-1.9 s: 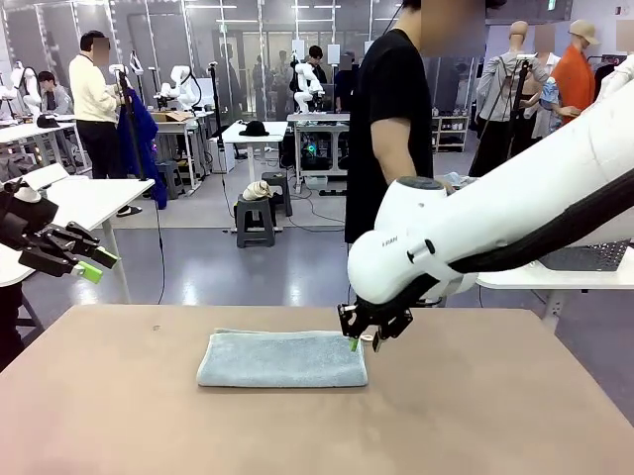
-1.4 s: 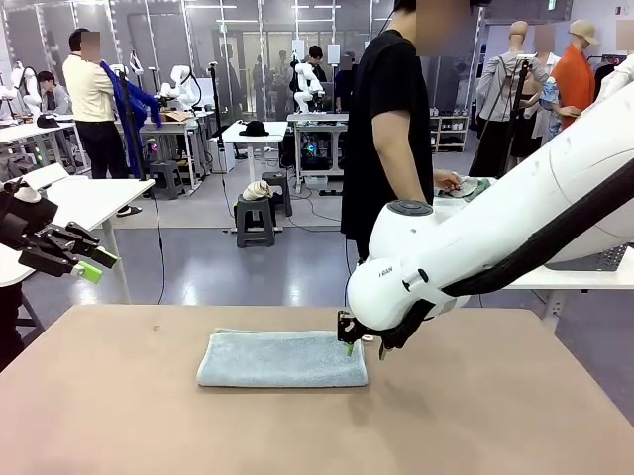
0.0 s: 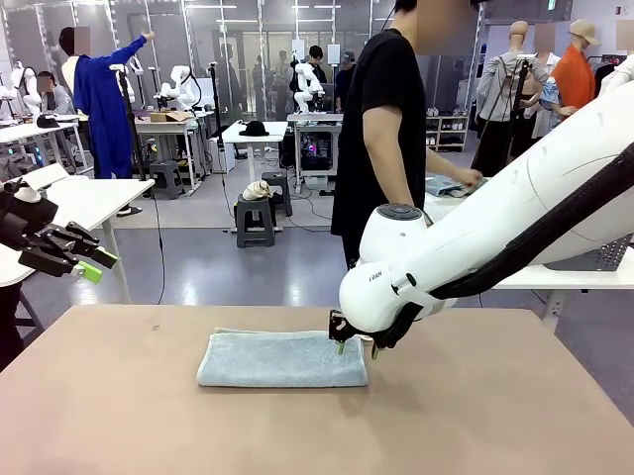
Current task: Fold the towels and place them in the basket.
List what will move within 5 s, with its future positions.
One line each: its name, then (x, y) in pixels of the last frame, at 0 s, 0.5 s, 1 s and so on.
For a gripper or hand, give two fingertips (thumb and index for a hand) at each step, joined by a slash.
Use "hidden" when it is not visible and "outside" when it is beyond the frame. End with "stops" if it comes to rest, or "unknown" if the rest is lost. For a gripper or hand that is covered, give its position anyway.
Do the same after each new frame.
light blue towel: (283, 359) (283, 359) (283, 359) (284, 359) (285, 359) (293, 360) (329, 362) (352, 363) (344, 360) (329, 358) (317, 358)
green towel: (478, 190) (470, 188) (461, 186) (459, 187) (458, 187) (462, 185) (491, 168) (510, 158) hidden hidden (501, 238)
hand on the left: outside outside (474, 159)/(477, 166) (470, 172)/(474, 179) (467, 187)/(471, 195) (470, 190)/(475, 199) (503, 146)/(510, 153) (514, 126)/(521, 133) outside outside outside
hand on the right: (474, 182)/(481, 180) (469, 165)/(477, 162) (465, 149)/(473, 143) (463, 147)/(470, 141) (461, 148)/(467, 144) (462, 146)/(467, 142) (475, 129)/(482, 126) (476, 124)/(483, 121) outside outside outside
robot's right gripper: (371, 355)/(340, 349) (370, 356)/(339, 351) (371, 360)/(340, 355) (363, 361)/(348, 358) (358, 358)/(357, 358) (360, 358)/(358, 358) (391, 360)/(389, 360) (425, 359)/(423, 359) (403, 329)/(401, 329) (347, 316)/(346, 316) (304, 331)/(303, 331)

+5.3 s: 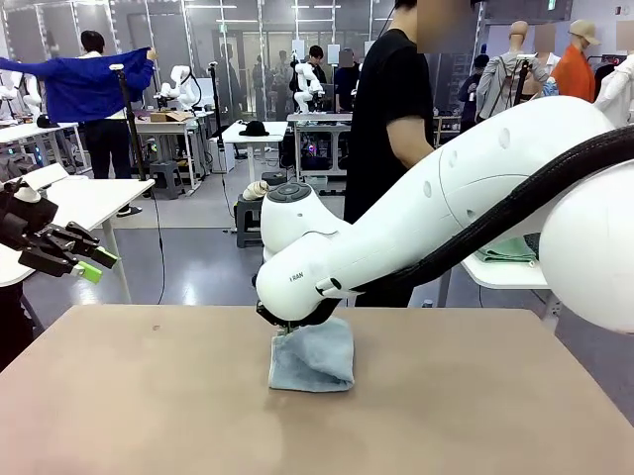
robot's right gripper: (289, 332)/(287, 331) (283, 341)/(279, 340) (288, 342)/(263, 337) (318, 324)/(285, 316) (357, 326)/(322, 314) (363, 327)/(329, 316) (361, 327)/(327, 316) (361, 327)/(327, 317) (358, 355)/(323, 345) (352, 357)/(319, 346) (349, 358)/(321, 348)

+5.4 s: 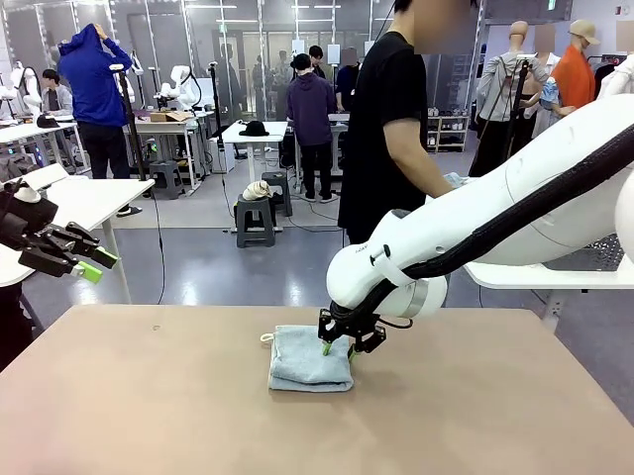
light blue towel: (311, 358) (311, 360) (311, 361) (338, 359) (376, 354) (435, 346) (482, 338) stops
light blue towel: (445, 184) (445, 184) (445, 184) (445, 184) (445, 184) (445, 184) (445, 184) (444, 184) (442, 183) (437, 178) (432, 173)
hand on the left: outside outside outside outside outside outside (437, 249)/(424, 256) (424, 250)/(411, 257) (390, 265)/(376, 272) (355, 252)/(348, 260) (320, 238)/(320, 247)
hand on the right: outside outside outside outside outside outside (440, 185)/(450, 184) (450, 184)/(459, 181) (443, 170)/(451, 169) (441, 134)/(450, 136) (439, 98)/(449, 103)
robot's right gripper: (340, 357)/(328, 353) (337, 357)/(337, 357) (339, 358)/(337, 358) (340, 358)/(337, 357) (414, 352)/(412, 352) (493, 341)/(491, 340) (508, 336)/(505, 335) (524, 336)/(500, 330) (542, 299)/(504, 291) (563, 231)/(513, 219) (555, 232)/(506, 219)

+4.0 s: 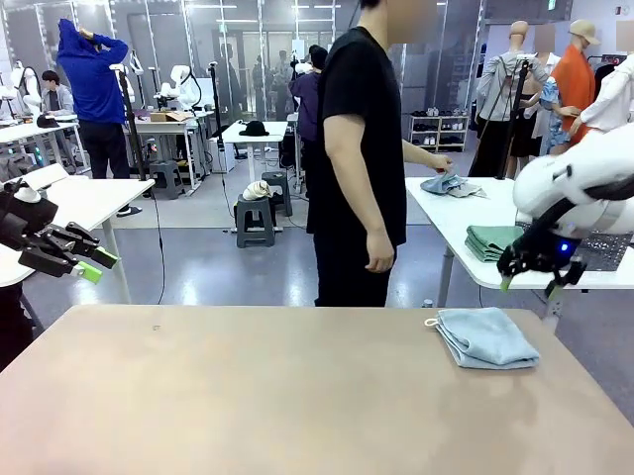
light blue towel: (442, 183) (437, 178) (432, 173) (388, 195) (350, 226) (352, 244) (351, 257) (305, 253) (277, 265) (280, 312) (282, 360)
hand on the left: (390, 265)/(376, 272) (355, 252)/(348, 260) (320, 238)/(320, 247) (342, 190)/(344, 200) (350, 174)/(356, 186) (344, 191)/(345, 200) (299, 243)/(294, 252) (252, 218)/(247, 226) (191, 173)/(182, 165) (202, 229)/(197, 230) (213, 285)/(212, 295)
hand on the right: (443, 170)/(451, 169) (441, 134)/(450, 136) (439, 98)/(449, 103) (383, 114)/(388, 121) (353, 159)/(357, 166) (354, 183)/(358, 190) (357, 199)/(361, 206) (364, 224)/(368, 230) (378, 158)/(384, 163) (369, 225)/(376, 231) (360, 291)/(368, 298)
robot's right gripper: (542, 299)/(504, 291) (563, 231)/(513, 219) (555, 232)/(506, 219) stops

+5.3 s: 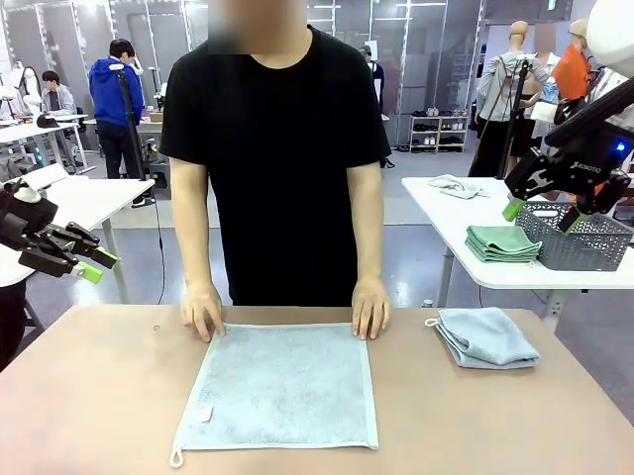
light grey towel: (458, 187) (458, 187) (458, 187) (458, 187) hidden hidden hidden hidden (452, 188) (449, 181) (447, 173)
hand on the left: (220, 319)/(221, 334) (260, 298)/(261, 313) (299, 277)/(302, 292) (353, 259)/(357, 274) outside outside outside outside outside outside outside
hand on the right: (355, 331)/(363, 338) (379, 299)/(392, 307) (403, 268)/(421, 276) (410, 238)/(424, 245) outside outside outside outside outside outside outside
robot's left gripper: (99, 279)/(114, 265) (99, 279)/(114, 265) (120, 263)/(131, 251) (175, 259)/(188, 242) (179, 292)/(190, 265) (139, 351)/(161, 311) (134, 401)/(160, 354) (140, 445)/(167, 393) (144, 449)/(171, 398) (146, 448)/(171, 398) (157, 459)/(178, 409)
robot's right gripper: (556, 232)/(507, 219) (556, 232)/(507, 219) (530, 217)/(482, 212) (422, 200)/(388, 214) (372, 259)/(361, 286) (371, 295)/(365, 328) (371, 345)/(370, 385) (373, 396)/(375, 444) (374, 399)/(377, 447) (374, 399)/(376, 447) (372, 413)/(373, 462)

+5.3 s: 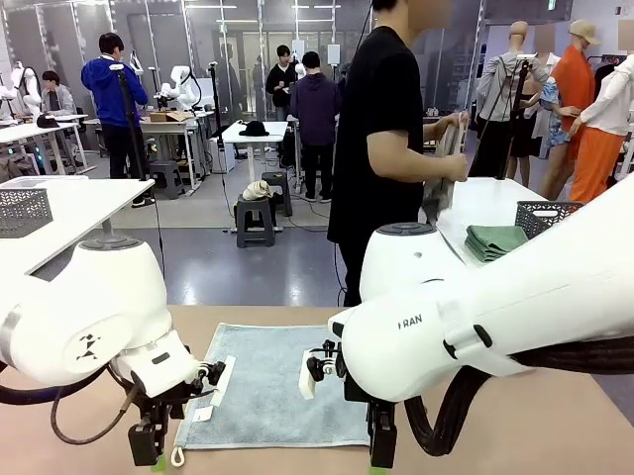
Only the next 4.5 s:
light grey towel: (445, 168) (450, 173) (450, 190) (473, 180) (502, 164) (511, 163) (490, 186) (470, 210) stops
hand on the left: (463, 157)/(468, 166) (467, 165)/(472, 172) (468, 173)/(473, 179) (488, 156)/(493, 162) (512, 132)/(518, 139) (514, 133)/(519, 140) (481, 170)/(483, 179) (448, 207)/(447, 217) (464, 206)/(461, 215) (492, 199)/(488, 206)
hand on the right: (457, 122)/(465, 116) (465, 124)/(470, 121) (460, 149)/(465, 144) (471, 140)/(476, 135) (486, 121)/(493, 116) (495, 110)/(502, 105) outside outside outside outside
robot's left gripper: (160, 472)/(180, 423) outside/(187, 434) outside/(189, 437) outside/(192, 430) (178, 473)/(195, 426) (179, 473)/(195, 427) (183, 468)/(194, 435) (191, 453)/(194, 445) (193, 447)/(194, 445) (196, 441)/(197, 439)
robot's right gripper: (371, 425)/outside (368, 431)/outside (372, 429)/outside (370, 427)/(373, 473) (368, 429)/(372, 473) (368, 432)/outside (369, 440)/(371, 471) (368, 450)/(369, 456) (367, 449)/(368, 452) (368, 438)/(368, 441)

